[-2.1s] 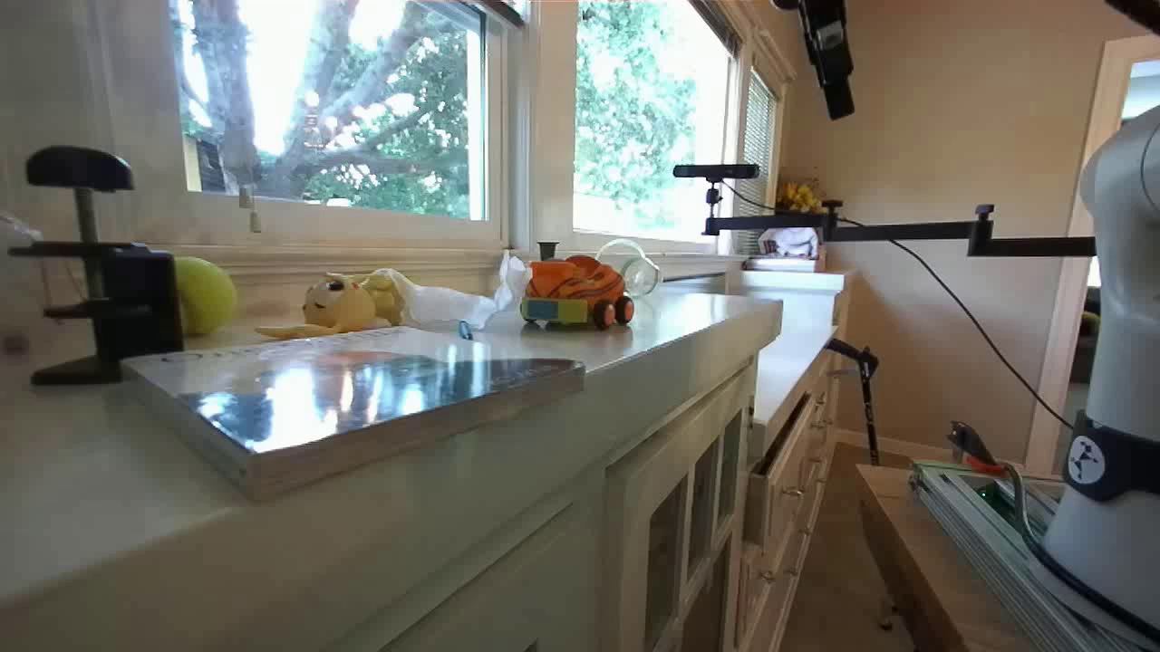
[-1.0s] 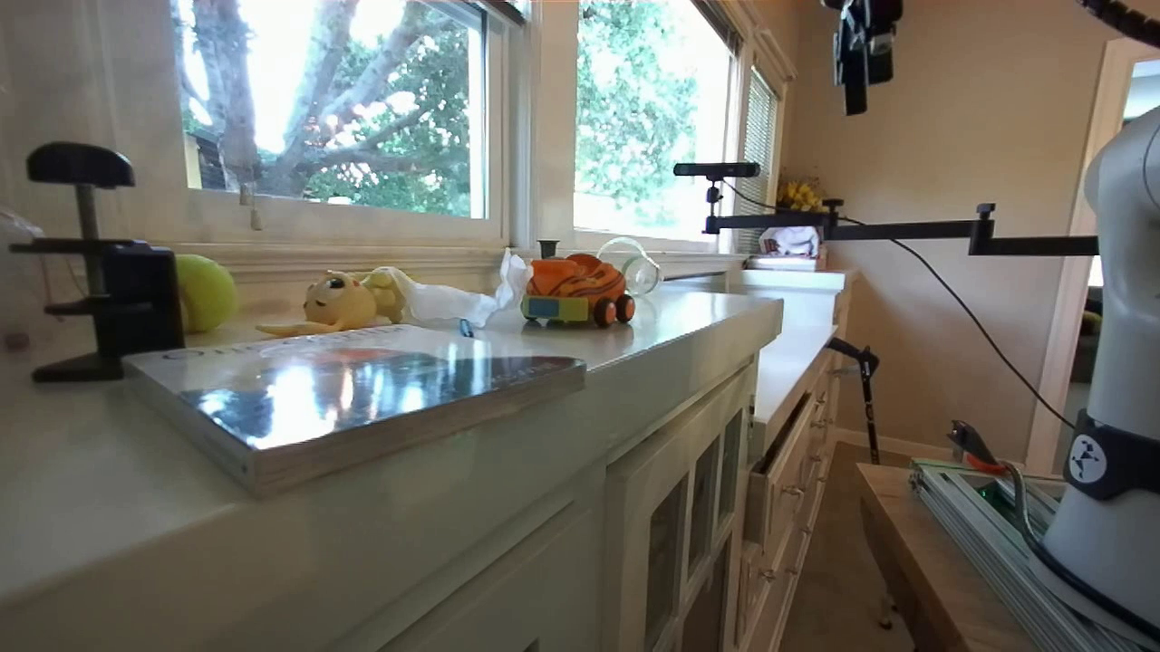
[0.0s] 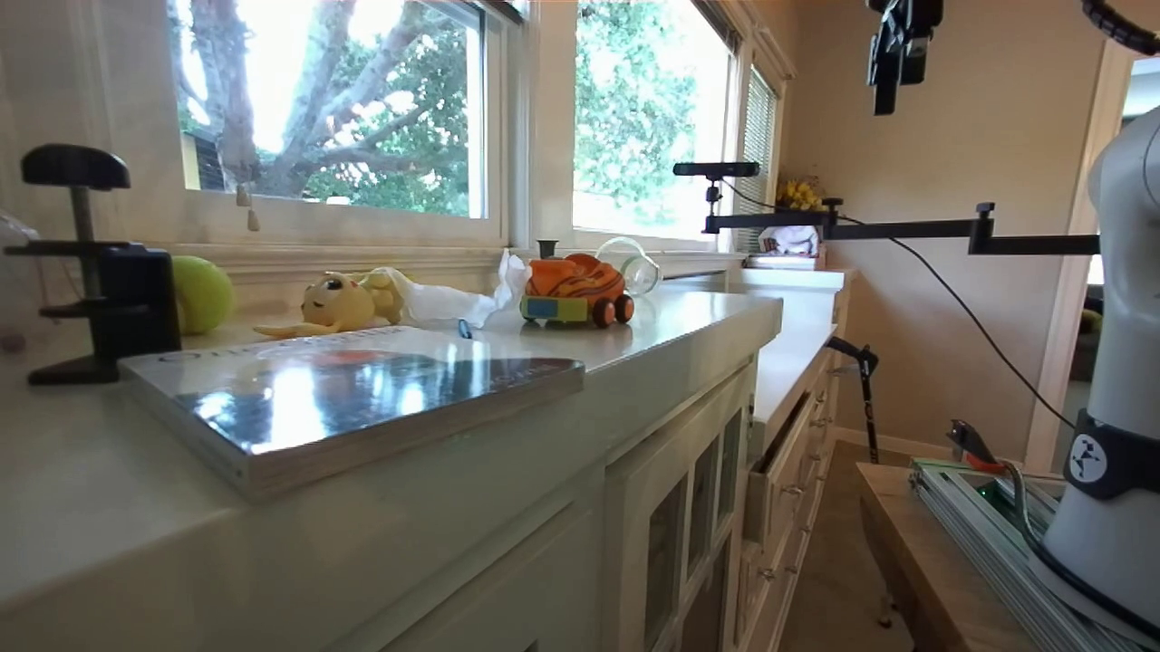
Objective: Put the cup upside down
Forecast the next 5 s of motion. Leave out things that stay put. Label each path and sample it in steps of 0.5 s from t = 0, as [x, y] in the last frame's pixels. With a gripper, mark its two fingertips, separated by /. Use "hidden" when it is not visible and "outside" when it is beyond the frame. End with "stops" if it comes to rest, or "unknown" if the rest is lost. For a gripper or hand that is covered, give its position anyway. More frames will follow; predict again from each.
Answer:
gripper: [881, 115]/[903, 88] [870, 117]/[892, 91] [841, 106]/[858, 88] [816, 105]/[821, 93] [815, 104]/[820, 92] [799, 122]/[795, 116] [773, 145]/[762, 136] [747, 169]/[731, 163] [742, 177]/[722, 175] [722, 189]/[699, 183] [694, 205]/[663, 198]

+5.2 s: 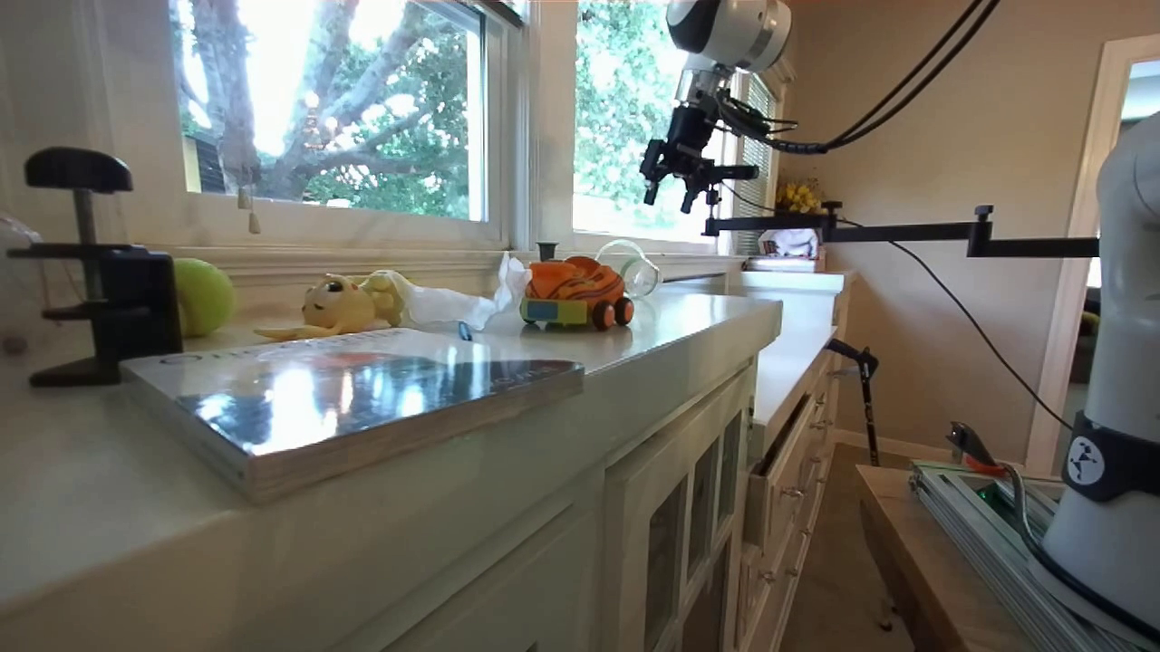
gripper: [685, 212]/[652, 205] [650, 229]/[607, 222] [639, 231]/[593, 224] [642, 230]/[596, 223] [666, 223]/[616, 217] [687, 221]/[637, 218] [693, 232]/[644, 230] [687, 243]/[640, 239] [685, 253]/[638, 251] [685, 263]/[638, 261] [682, 271]/[636, 267]

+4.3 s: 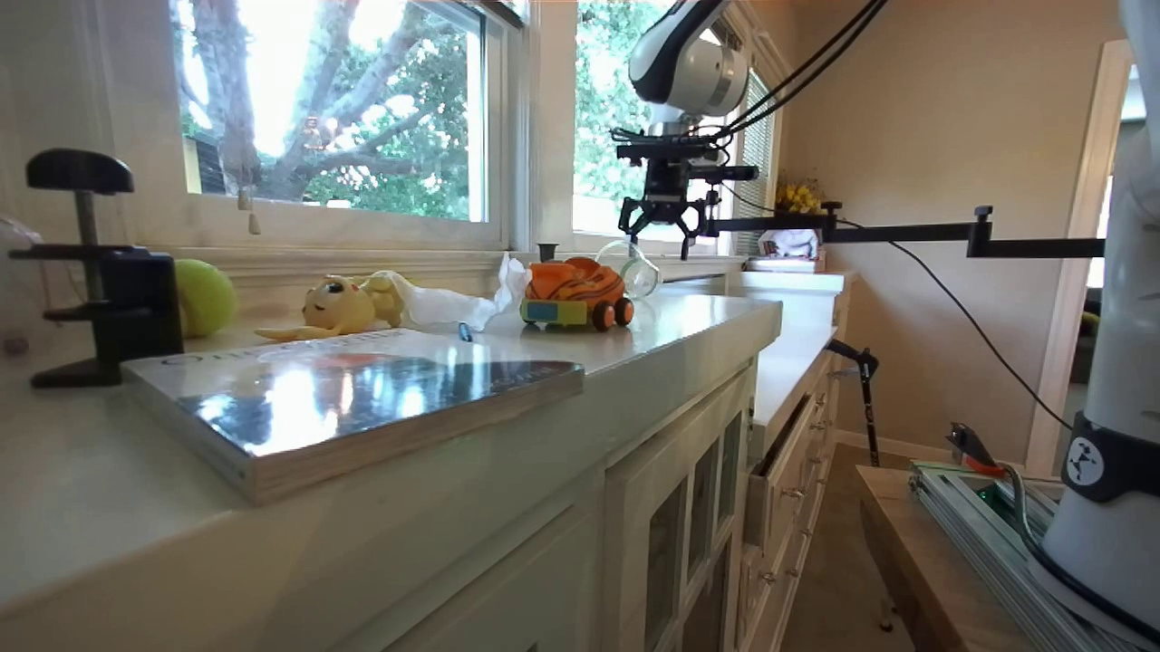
clear plastic cup with green band: [627, 270] [627, 270] [627, 270] [627, 270] [627, 270] [626, 270] [623, 270] [623, 270] [615, 267] [604, 260] [606, 254]
gripper: [685, 259]/[637, 256] [684, 268]/[637, 265] [682, 273]/[636, 269] [680, 274]/[633, 270] [672, 278]/[625, 273] [665, 283]/[625, 279] [657, 285]/[630, 282] [654, 284]/[618, 280] [647, 284]/[613, 280] [628, 282]/[598, 279] [621, 278]/[590, 274]

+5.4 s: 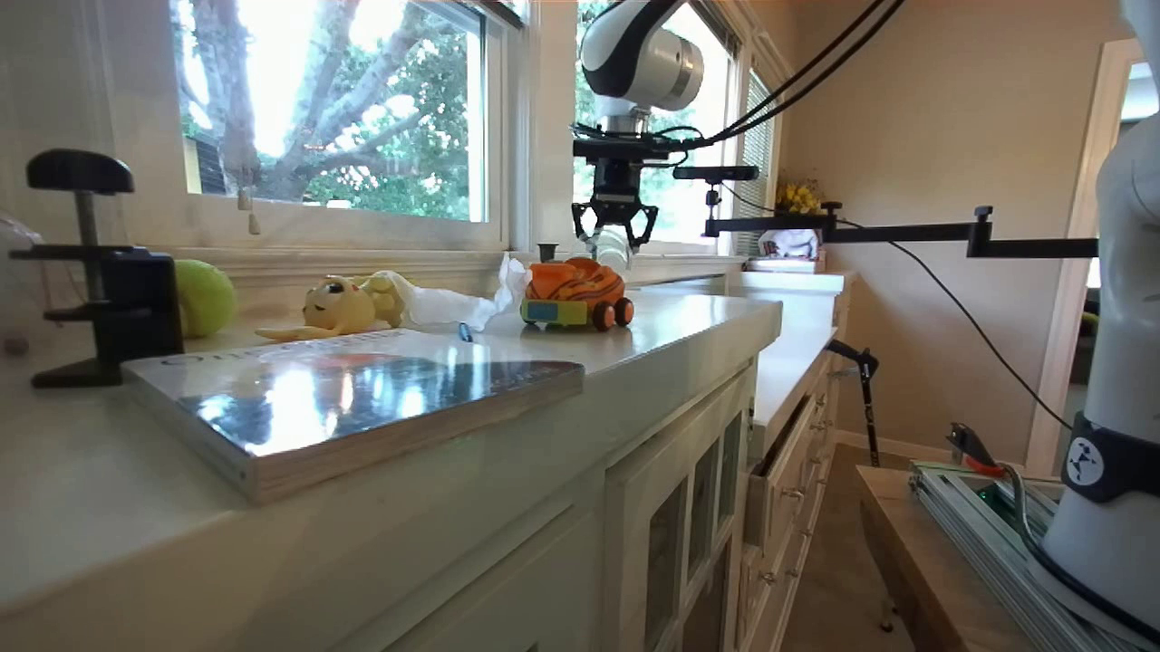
clear plastic cup with green band: [611, 248] [632, 247] [653, 247] [666, 244] [664, 244] [659, 246] [656, 251] [653, 258] stops
gripper: [630, 268]/[599, 267] [654, 247]/[625, 250] [669, 233]/[642, 242] [675, 219]/[648, 232] [671, 218]/[645, 232] [661, 215]/[636, 228] [659, 215]/[634, 227] [655, 218]/[626, 230] [663, 214]/[621, 230] [661, 208]/[617, 222] [646, 186]/[599, 193]

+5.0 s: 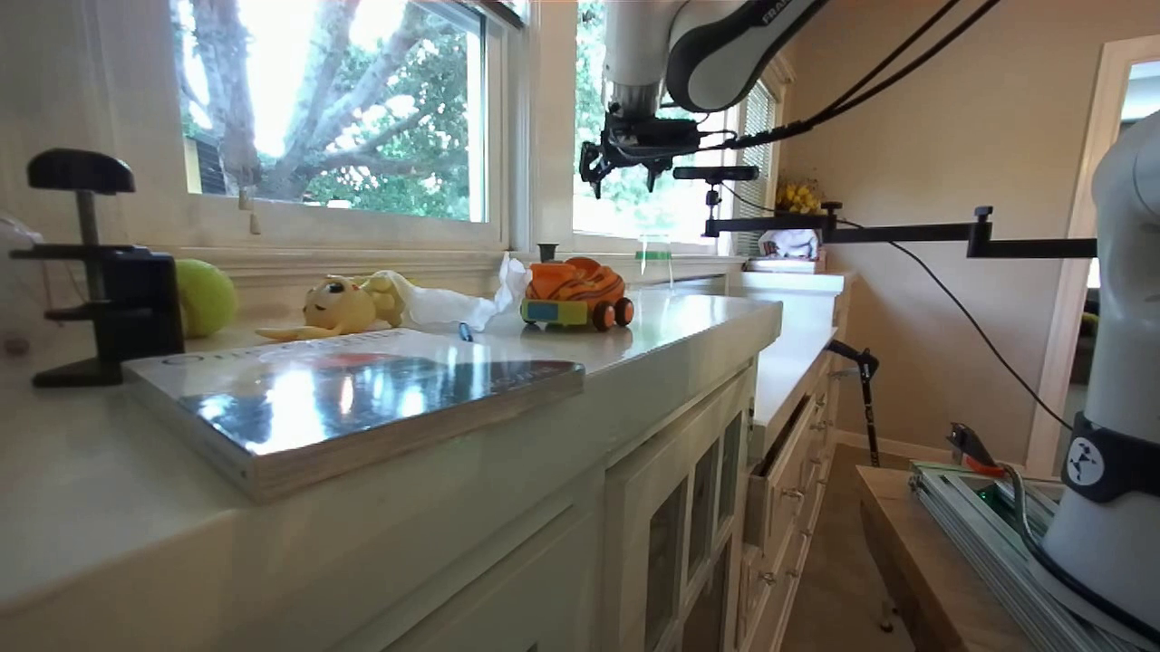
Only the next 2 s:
gripper: [646, 186]/[599, 193] [639, 179]/[589, 178] [633, 166]/[584, 151] [659, 162]/[614, 144] [671, 165]/[631, 159]

